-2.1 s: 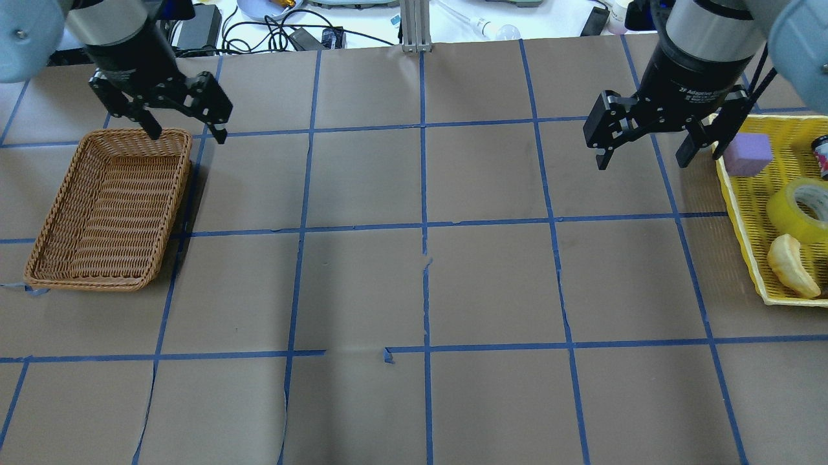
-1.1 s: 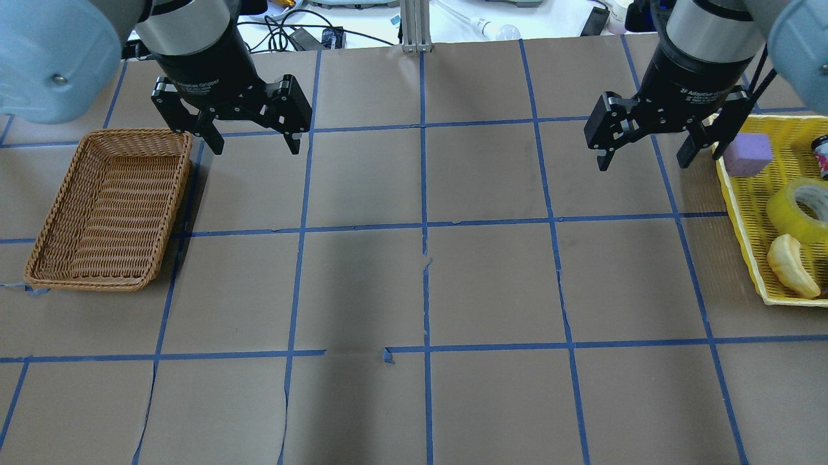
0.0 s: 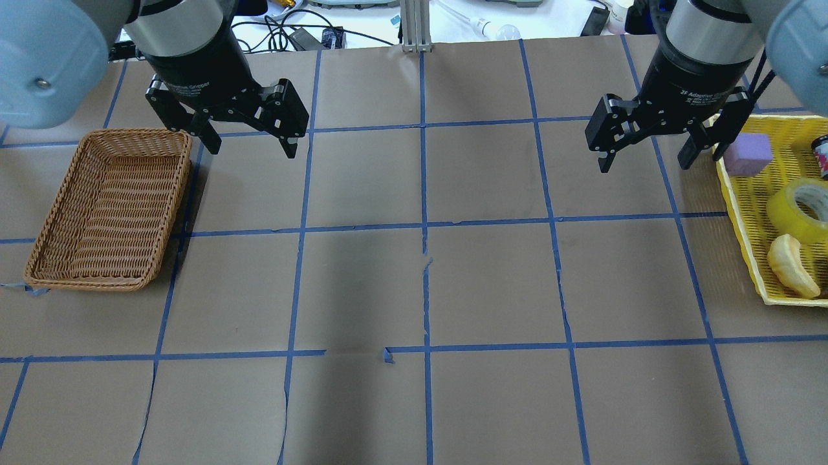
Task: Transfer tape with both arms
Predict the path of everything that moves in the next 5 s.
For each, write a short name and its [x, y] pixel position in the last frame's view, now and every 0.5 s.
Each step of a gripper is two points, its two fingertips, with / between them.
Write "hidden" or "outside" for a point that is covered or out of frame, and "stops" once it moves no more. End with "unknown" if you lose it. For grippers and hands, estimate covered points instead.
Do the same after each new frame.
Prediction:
yellow tape roll: [803, 211] [803, 211] [803, 211] [803, 211] [803, 211] [803, 211] [811, 195] [767, 165] [638, 164] [498, 187] [445, 203]
robot's right gripper: [605, 167]/[678, 164] [608, 164]/[681, 160] [723, 145]/[782, 130] [790, 148]/outside [773, 186]/[815, 173] [768, 205]/[808, 195] [789, 194]/[799, 191] [759, 157]/[772, 155] [602, 152]/[614, 151] [465, 180]/[476, 181] [409, 197]/[419, 198]

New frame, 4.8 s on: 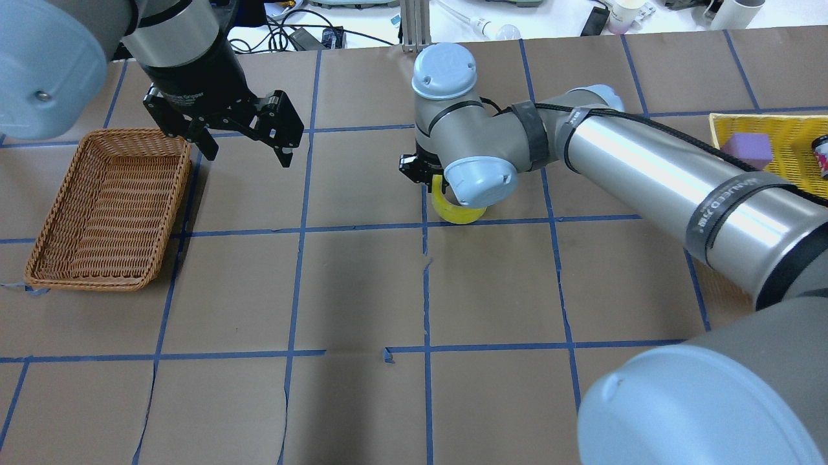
yellow tape roll: [459, 196] [429, 210] [417, 215] [417, 214] [417, 214] [417, 214] [384, 208] [323, 202] [227, 205] [132, 207] [109, 212]
robot's left gripper: [218, 156]/[286, 161] [202, 165]/[267, 168] [222, 216]/[273, 212] [296, 244]/[338, 225] [364, 232]/[401, 204] [383, 228]/[415, 207] [388, 222]/[397, 218] [280, 194]/[292, 195] [145, 192]/[155, 195] [92, 194]/[100, 198] [85, 191]/[107, 204]
robot's right gripper: [432, 189]/[442, 190] [395, 205]/[405, 207] [388, 189]/[426, 193] [498, 158]/[551, 158] [602, 154]/[664, 146] [606, 149]/[671, 142] [577, 154]/[644, 146] stops

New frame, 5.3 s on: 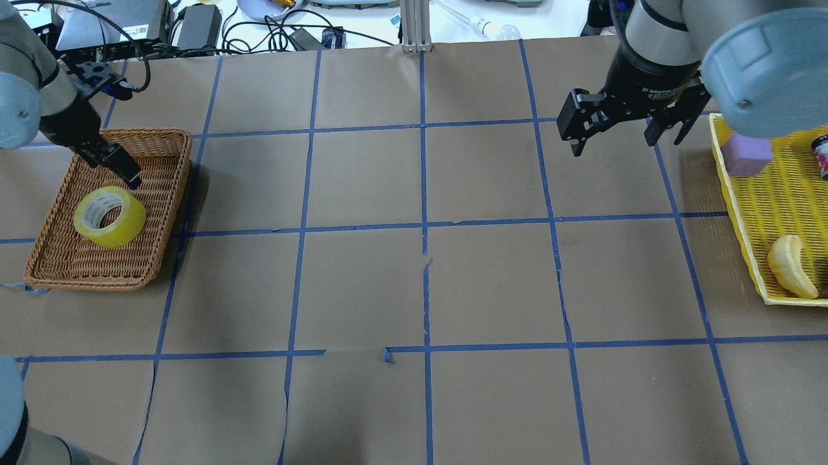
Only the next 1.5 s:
robot's left gripper: [99, 168]/[136, 187] [157, 140]/[212, 148] [190, 141]/[257, 145] [193, 156]/[261, 159]

